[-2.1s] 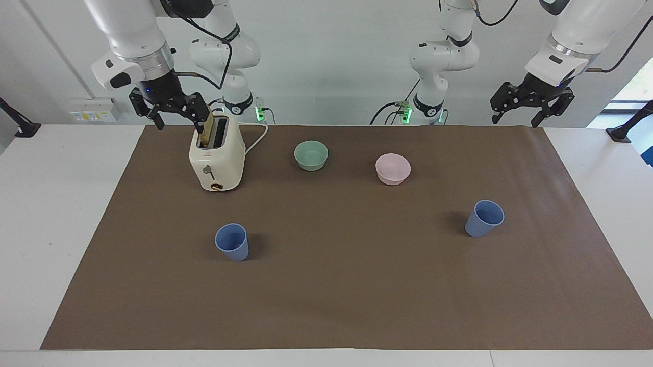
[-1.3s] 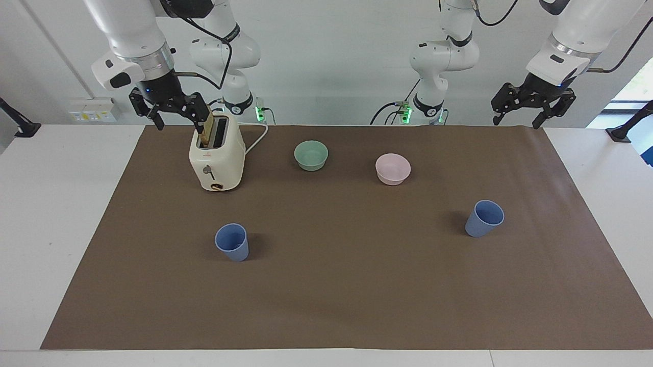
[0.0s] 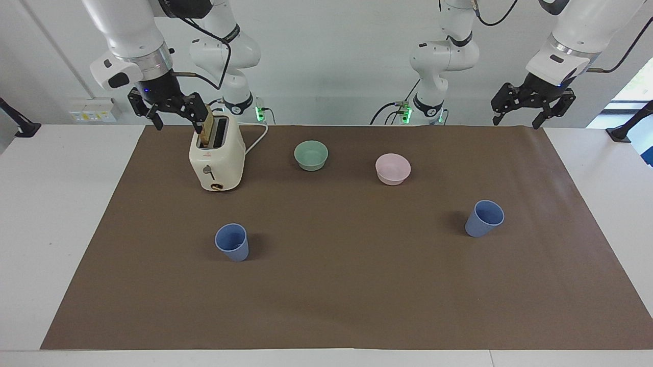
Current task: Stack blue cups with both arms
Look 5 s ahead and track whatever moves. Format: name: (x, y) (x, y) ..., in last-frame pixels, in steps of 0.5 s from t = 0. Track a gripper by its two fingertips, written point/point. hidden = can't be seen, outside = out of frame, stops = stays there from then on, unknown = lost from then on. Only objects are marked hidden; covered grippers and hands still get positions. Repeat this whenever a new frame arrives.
blue cup: (485, 218) (485, 218) (485, 218) (485, 218) (485, 218) (485, 218) (485, 218) (483, 220) (443, 215) (380, 211) (365, 219)
robot's left gripper: (498, 123)/(535, 126) (496, 123)/(533, 127) (496, 147)/(531, 148) (506, 199)/(535, 195) (498, 214)/(524, 208) (489, 218)/(514, 212) (492, 219)/(502, 216) (501, 221)/(502, 221) (456, 212)/(457, 211) (382, 205)/(383, 205) (373, 217)/(374, 217)

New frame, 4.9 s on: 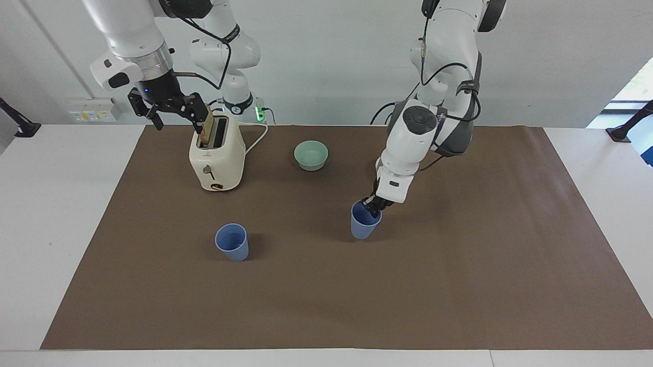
blue cup: (233, 242) (233, 242) (233, 242) (233, 242) (233, 242) (233, 242) (233, 242) (233, 242) (233, 242) (232, 242) (264, 218)
robot's left gripper: (374, 216)/(375, 216) (369, 216)/(370, 216) (363, 219)/(376, 213) (386, 213)/(410, 203) (447, 187)/(475, 181) (479, 171)/(510, 171) (500, 144)/(535, 144) (505, 124)/(541, 125) (501, 118)/(537, 120) stops
robot's right gripper: (162, 128)/(199, 131) (162, 128)/(199, 131) (162, 128)/(198, 132) (161, 131)/(198, 134) (164, 148)/(201, 151) (167, 182)/(203, 185) (186, 218)/(221, 219) (197, 237)/(229, 238) (210, 239)/(224, 239) (216, 239)/(218, 240) (246, 213)/(248, 213)

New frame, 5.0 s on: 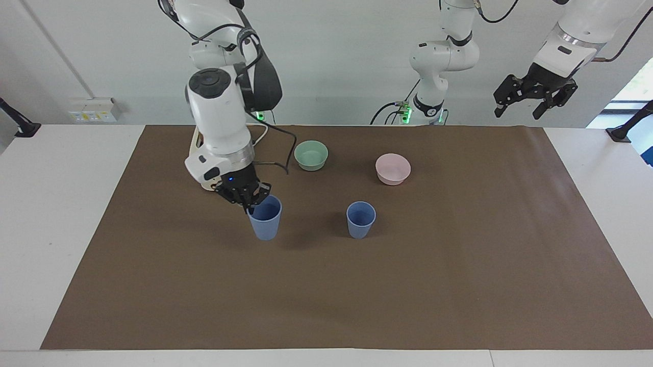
blue cup: (265, 217) (318, 196) (351, 187) (360, 195) (362, 203) (364, 206) (361, 216) stops
robot's right gripper: (248, 212)/(250, 212) (304, 189)/(306, 189) (334, 180)/(335, 180) (343, 191)/(345, 191) (348, 197)/(350, 197) (349, 202)/(351, 202) (347, 205)/(357, 205) (316, 187)/(350, 189) (233, 155)/(269, 159) (193, 138)/(230, 141) (169, 125)/(207, 128)

